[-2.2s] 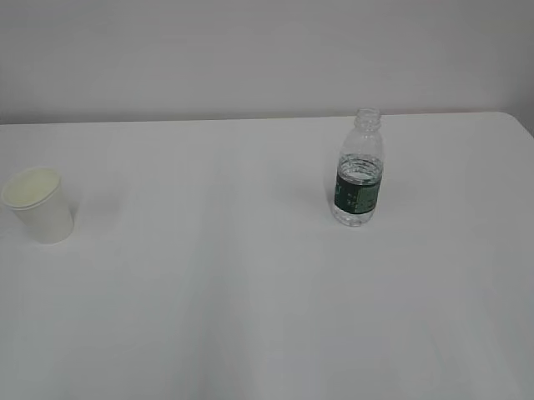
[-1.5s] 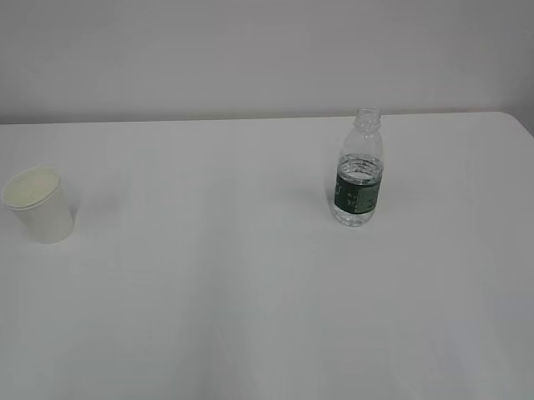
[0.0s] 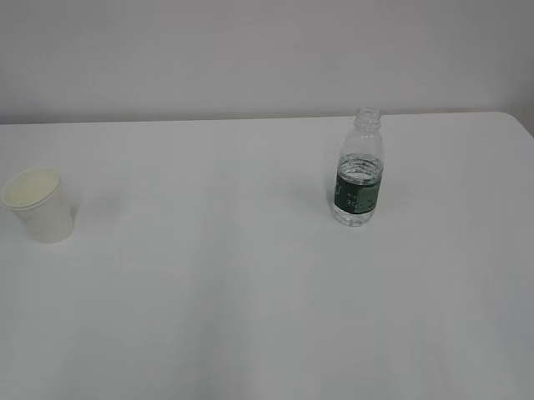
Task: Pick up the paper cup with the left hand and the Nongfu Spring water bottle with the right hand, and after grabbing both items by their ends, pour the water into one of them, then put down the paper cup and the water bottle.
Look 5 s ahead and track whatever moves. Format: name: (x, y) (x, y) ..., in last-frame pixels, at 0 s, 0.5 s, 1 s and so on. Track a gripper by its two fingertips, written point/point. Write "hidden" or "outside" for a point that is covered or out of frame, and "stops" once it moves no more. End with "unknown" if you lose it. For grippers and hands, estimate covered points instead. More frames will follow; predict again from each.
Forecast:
robot's right gripper: outside outside outside outside outside outside outside outside outside outside (525, 179)/outside

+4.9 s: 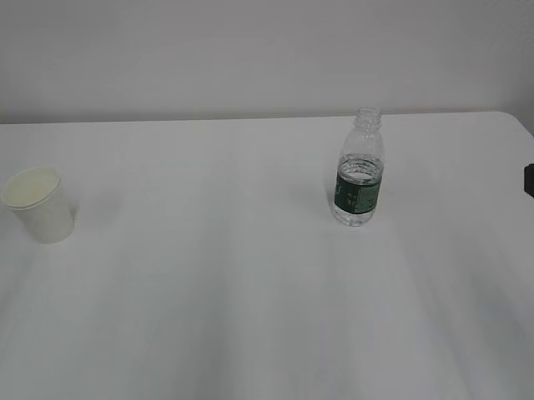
robot's left gripper: outside outside outside outside outside outside outside outside outside outside/(4, 238) outside/(31, 278)
robot's right gripper: (528, 177)/outside (516, 167)/outside (491, 152)/outside (461, 162)/(514, 144) (450, 172)/(501, 154) (436, 210)/(485, 191) (434, 246)/(481, 227) (429, 263)/(475, 246) (426, 267)/(471, 250) (419, 256)/(463, 239) (407, 246)/(450, 230)

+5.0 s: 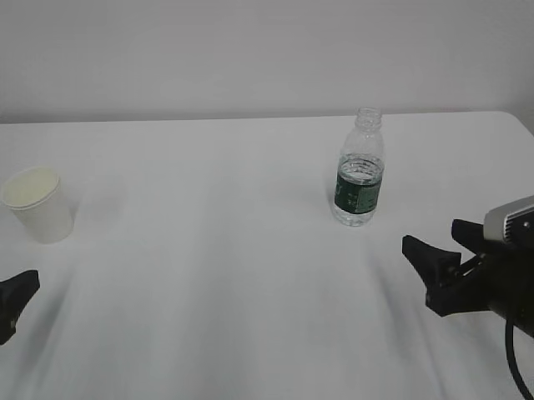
robot's left gripper: outside/(31, 278) outside/(29, 245) outside/(33, 256) outside/(33, 257) outside/(35, 257) outside/(37, 257) stops
robot's right gripper: (407, 246)/(450, 230) (402, 226)/(445, 211) (388, 230)/(429, 216) (373, 226)/(410, 211) (364, 221)/(400, 204) (358, 219)/(392, 203) (352, 212)/(387, 196) (348, 206)/(382, 193) (344, 187)/(378, 174) (342, 190)/(375, 176) (335, 187)/(367, 174)

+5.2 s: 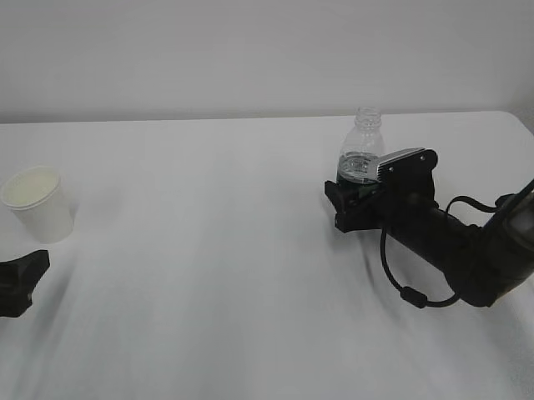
clear water bottle with green label: (360, 172) (358, 171) (356, 172) (356, 175) (366, 174) (380, 166) (394, 171) (399, 172) stops
robot's left gripper: outside/(41, 258) outside/(42, 258) outside/(44, 259) outside/(44, 259) outside/(44, 259) outside/(44, 259) outside/(43, 258) outside/(39, 261) (13, 254)/(56, 255) (6, 230)/(44, 236) (16, 230)/(53, 235)
robot's right gripper: (331, 188)/(363, 175) (332, 186)/(360, 176) (329, 189)/(355, 178) (330, 191)/(355, 179) (338, 192)/(365, 179) (349, 187)/(377, 172) (360, 200)/(390, 184) (363, 194)/(394, 178) stops

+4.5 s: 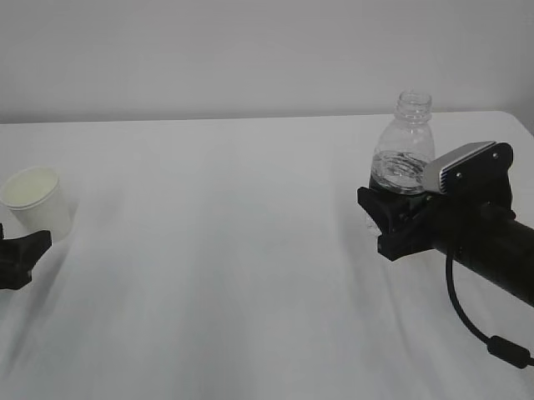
robot's left gripper: (5, 231)/(44, 237) (16, 230)/(53, 235) (0, 234)/(44, 237) (5, 238)/(48, 240) (8, 229)/(50, 232) (13, 217)/(54, 220) (23, 215)/(62, 217) (24, 210)/(62, 213) (25, 200)/(63, 203) (31, 194)/(63, 197) (47, 195)/(75, 200)

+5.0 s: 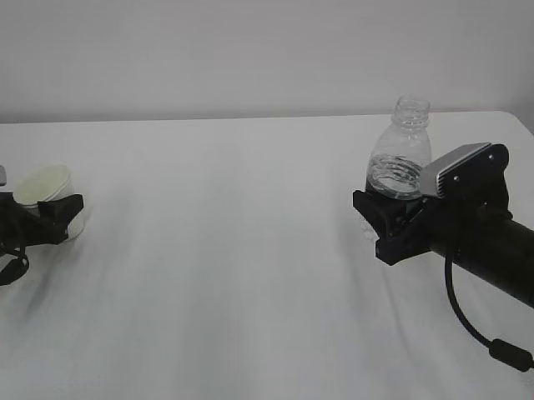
white paper cup: (51, 202) (67, 197) (85, 201) (97, 213) (136, 231) (189, 252) (229, 257) (269, 271) (285, 280) stops
clear water bottle with green label: (395, 175) (395, 176) (391, 180) (384, 186) (378, 191) (375, 195) (372, 199) (368, 202) (360, 199) (344, 189) (335, 188)
robot's left gripper: (49, 196)/(76, 201) (68, 189)/(93, 197) (92, 192)/(112, 205) (107, 203)/(122, 221) (148, 218)/(160, 241) (205, 240)/(213, 268) (245, 246)/(253, 278) (290, 255)/(297, 294) (303, 265)/(310, 306) stops
robot's right gripper: (358, 198)/(388, 180) (358, 197)/(388, 180) (353, 201)/(382, 183) (346, 208)/(374, 187) (341, 214)/(367, 191) (338, 217)/(363, 193) (333, 222)/(358, 197) (331, 225)/(355, 199) (326, 228)/(348, 201) (306, 211)/(327, 180) (302, 210)/(321, 176)

